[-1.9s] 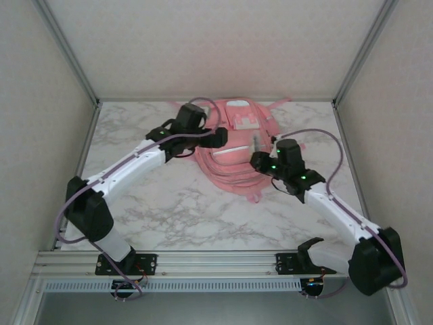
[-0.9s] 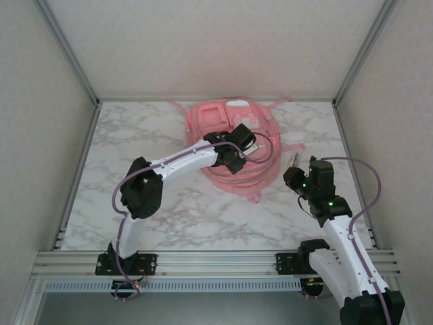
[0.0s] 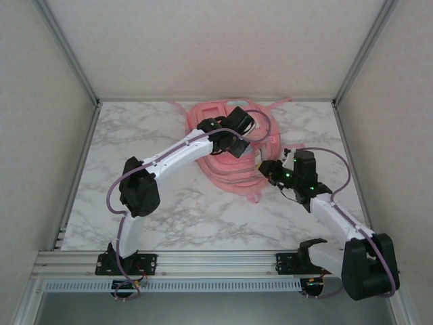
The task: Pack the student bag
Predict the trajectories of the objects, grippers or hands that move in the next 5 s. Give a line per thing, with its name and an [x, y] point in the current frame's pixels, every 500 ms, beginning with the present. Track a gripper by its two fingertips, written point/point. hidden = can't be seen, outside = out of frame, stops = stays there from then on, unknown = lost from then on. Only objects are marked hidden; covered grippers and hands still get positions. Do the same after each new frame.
robot's left gripper: [237, 137]/[237, 137] [238, 136]/[238, 136] [234, 131]/[234, 131] [235, 130]/[235, 131] [234, 129]/[234, 129] [200, 115]/[220, 114] [171, 143]/[183, 136] [195, 138]/[195, 137] [213, 151]/[213, 151] [221, 161]/[223, 161] [190, 153]/[194, 151]
robot's right gripper: [259, 160]/[261, 163] [240, 144]/[241, 147] [234, 137]/[237, 145] [241, 143]/[243, 147] [230, 138]/[232, 140] [243, 149]/[252, 156] [212, 148]/[226, 153] [212, 146]/[226, 152] [229, 146]/[242, 153] [236, 152]/[248, 159] [227, 157]/[239, 160]

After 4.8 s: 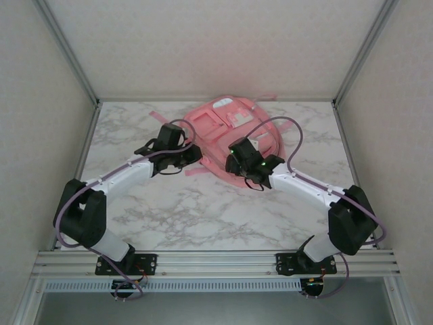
pink backpack: [234, 140] [233, 140] [232, 140] [230, 140] [227, 141] [218, 144] [216, 145] [215, 144] [212, 143] [209, 142] [207, 142]
robot's left gripper: [195, 150]/[198, 149] [187, 155]/[199, 147] [205, 159]/[214, 153] [212, 154]/[212, 154] [200, 150]/[200, 150] [166, 147]/[178, 138] [191, 161]/[202, 146] [195, 157]/[197, 154] [187, 152]/[187, 152] [185, 152]/[185, 152] [161, 157]/[176, 141]
robot's right gripper: [231, 154]/[242, 159] [230, 159]/[235, 160] [225, 159]/[226, 159] [241, 164]/[242, 164] [254, 158]/[255, 158] [246, 159]/[246, 159] [243, 160]/[244, 160] [246, 160]/[247, 160] [251, 154]/[251, 154] [247, 143]/[247, 143] [254, 141]/[272, 139]

